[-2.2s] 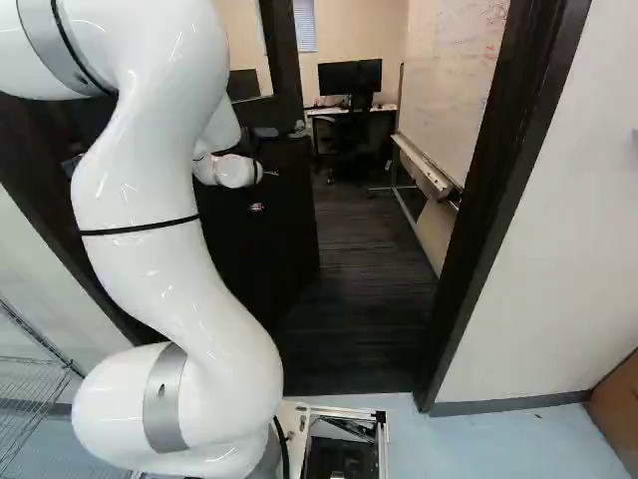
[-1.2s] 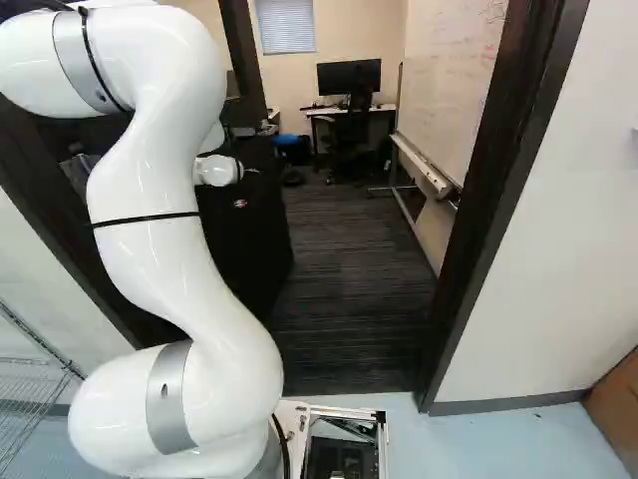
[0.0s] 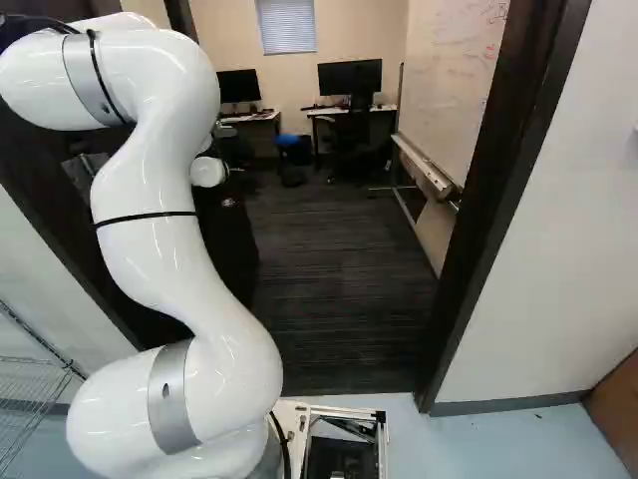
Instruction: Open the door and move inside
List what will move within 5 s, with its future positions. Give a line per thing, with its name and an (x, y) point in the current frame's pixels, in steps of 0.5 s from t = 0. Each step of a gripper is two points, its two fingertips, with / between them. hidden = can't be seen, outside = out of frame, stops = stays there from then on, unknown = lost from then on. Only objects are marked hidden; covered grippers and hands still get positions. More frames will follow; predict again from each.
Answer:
black two-finger gripper: (209, 151)/(248, 161) (217, 151)/(256, 161) (224, 151)/(264, 161) (232, 151)/(273, 162) (241, 153)/(284, 164) (249, 154)/(294, 166) (254, 155)/(300, 168) (254, 158)/(302, 171) (255, 163)/(308, 178) (256, 169)/(314, 185) (254, 178)/(316, 196)

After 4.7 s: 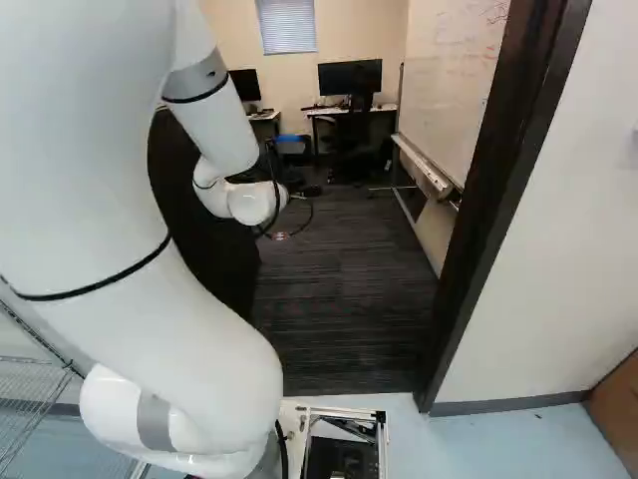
dark wooden door: (162, 149) (162, 149) (162, 149) (162, 149) (162, 149) (162, 149) (159, 152) (149, 161) (133, 178) (120, 195) (108, 215)
black two-finger gripper: (256, 171)/(316, 188) (252, 183)/(316, 202) (248, 195)/(316, 215) (246, 202)/(318, 223) stops

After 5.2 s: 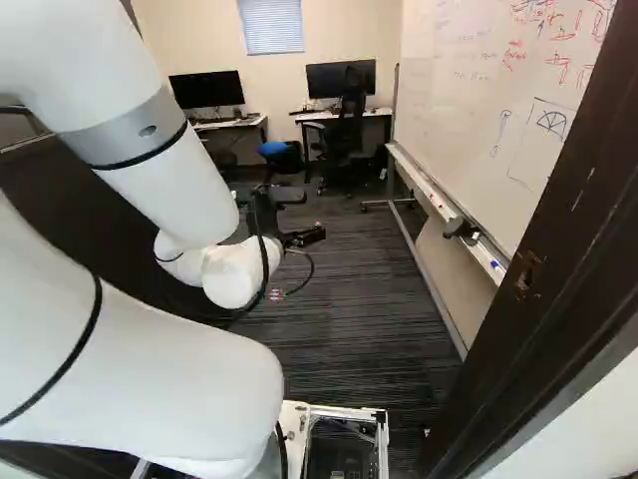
dark wooden door: (103, 224) (94, 244) (88, 265) (81, 286) (72, 309) (64, 336) (58, 370) (52, 398) (49, 420) (38, 447) (10, 471)

